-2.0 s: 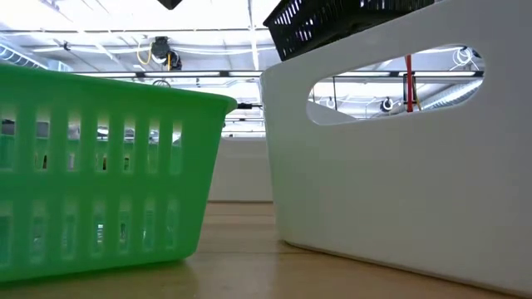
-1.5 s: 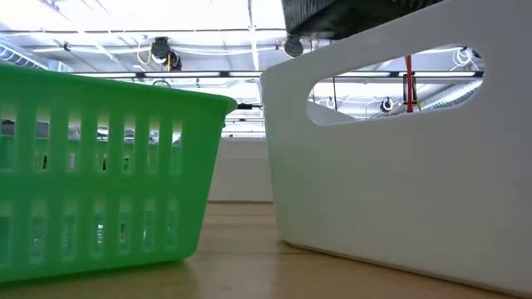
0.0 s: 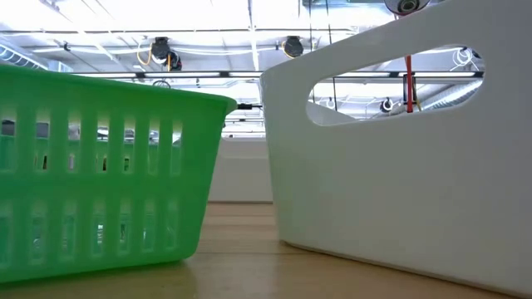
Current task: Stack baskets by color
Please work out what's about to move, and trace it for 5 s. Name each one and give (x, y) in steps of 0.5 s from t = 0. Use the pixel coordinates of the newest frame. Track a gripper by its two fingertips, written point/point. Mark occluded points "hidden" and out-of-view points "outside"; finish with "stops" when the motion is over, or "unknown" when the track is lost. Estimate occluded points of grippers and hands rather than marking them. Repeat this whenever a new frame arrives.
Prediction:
white plastic bin: (411, 154) (411, 154) (411, 154) (411, 154) (411, 154) (411, 154) (411, 154) (411, 154) (403, 152) (395, 150) (383, 121)
robot's left gripper: outside outside outside outside outside outside outside outside (316, 55)/(324, 44) (319, 113)/(335, 103) (324, 120)/(325, 120)
robot's right gripper: outside outside outside outside outside outside outside outside (425, 45)/(417, 49) (399, 44)/(392, 46) (400, 43)/(392, 45)

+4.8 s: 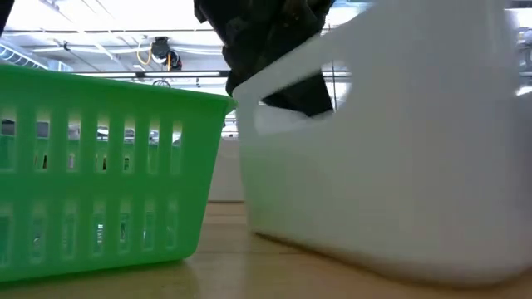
white plastic bin: (391, 149) (372, 78) (342, 19) (276, 22) (262, 70) (259, 99) (264, 115) (268, 131) (268, 147) (268, 156) (268, 156)
green slotted basket: (101, 172) (76, 173) (56, 174) stops
robot's left gripper: (324, 124)/(330, 120) (326, 88)/(326, 88) (292, 3)/(292, 3) (260, 14)/(260, 14) (258, 59)/(258, 59) (261, 92)/(261, 92) (267, 98)/(267, 98) (268, 99)/(268, 99) (265, 109)/(265, 108) (255, 55)/(255, 52) (188, 60)/(184, 54)
robot's right gripper: (400, 44)/(392, 45) (401, 44)/(393, 46) (405, 50)/(397, 51) (402, 36)/(399, 37) (403, 34)/(403, 34) (403, 33)/(403, 33) (402, 33)/(402, 33) (403, 33)/(403, 33) (403, 33)/(403, 33) (402, 33)/(402, 33) (400, 29)/(400, 29)

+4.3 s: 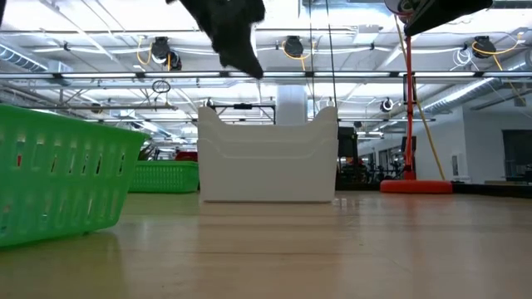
black slotted basket: hidden hidden hidden hidden hidden hidden hidden hidden (104, 49) (239, 20) (288, 18)
robot's left gripper: (261, 76)/(261, 73) (229, 44)/(227, 39) (104, 20)/(94, 5) outside outside outside outside outside (56, 43)/(54, 43) (183, 9)/(183, 9) (229, 17)/(227, 17)
robot's right gripper: (403, 33)/(403, 33) (402, 33)/(402, 33) (396, 22)/(396, 22) (385, 1)/(385, 1) outside outside outside outside (334, 3)/(334, 3) (349, 5)/(349, 5) outside

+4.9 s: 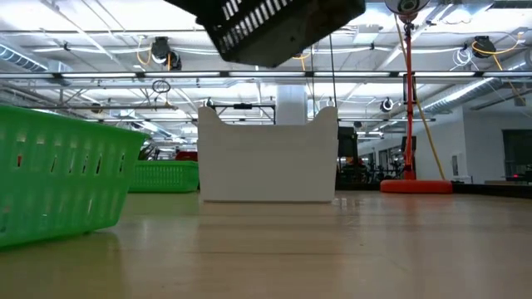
black slotted basket: (281, 18) (314, 18) (347, 18) (373, 34) (387, 36) (397, 34) (420, 58) (495, 0) hidden hidden hidden
robot's left gripper: (222, 22)/(221, 22) (260, 30)/(259, 31) (279, 36)/(277, 37) (293, 60)/(290, 62) (294, 59)/(293, 60) (303, 51)/(301, 53) (327, 9)/(314, 23) outside/(294, 5) outside outside outside
robot's right gripper: outside outside (343, 27)/(338, 35) (330, 59)/(324, 67) (324, 66)/(317, 75) (328, 71)/(326, 74) (374, 61)/(373, 62) outside outside outside outside

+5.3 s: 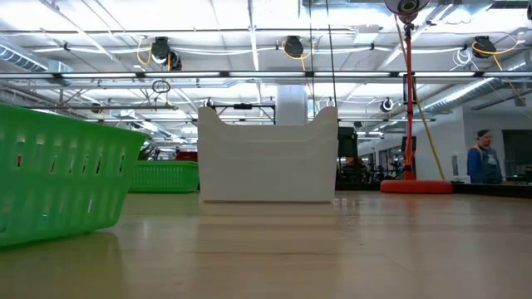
green slotted basket: (56, 174) (56, 174) (56, 174) (56, 174) (56, 174) (58, 174) (62, 174) (86, 120) (116, 51) (130, 69) (145, 86)
robot's left gripper: outside outside (302, 10)/(296, 11) (178, 55)/(146, 56) outside outside outside (19, 24)/(14, 24) (89, 12)/(87, 11) (138, 44)/(138, 44) (157, 73)/(157, 73)
robot's right gripper: outside outside outside outside/(526, 12) (411, 29)/(405, 36) (397, 35)/(390, 41) (388, 36)/(382, 42) (388, 37)/(381, 41) (377, 46)/(370, 47) (362, 58)/(357, 57) (351, 67)/(347, 65)

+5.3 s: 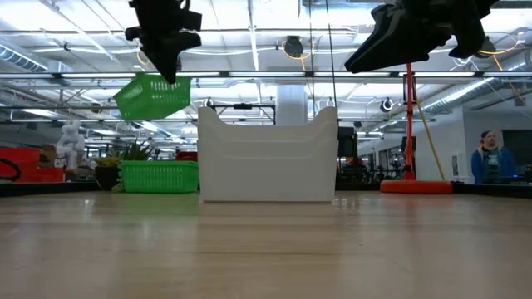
green slotted basket: (153, 96) (156, 116) (159, 136) (160, 152) (158, 160) (158, 162) (158, 162) (158, 162) (162, 163) (172, 159) (185, 152)
green slotted basket: (160, 176) (160, 176) (160, 176) (158, 176) (157, 176) (157, 176) (157, 176) (157, 176) (162, 176) (171, 176) (181, 177)
robot's left gripper: (172, 82)/(173, 82) (188, 95)/(189, 95) (195, 120)/(196, 121) (191, 138)/(193, 138) (191, 138)/(198, 140) (208, 99)/(215, 100) (178, 128)/(184, 131) (190, 139)/(199, 140) (194, 145)/(200, 145) (202, 136)/(202, 136) (206, 113)/(207, 113)
robot's right gripper: (346, 70)/(343, 68) (346, 69)/(343, 68) (361, 99)/(356, 96) (372, 103)/(367, 101) (374, 98)/(369, 96) (379, 95)/(373, 95) (380, 93)/(373, 93) (375, 88)/(368, 87) (375, 89)/(369, 88) (375, 89)/(369, 89) (378, 92)/(371, 92)

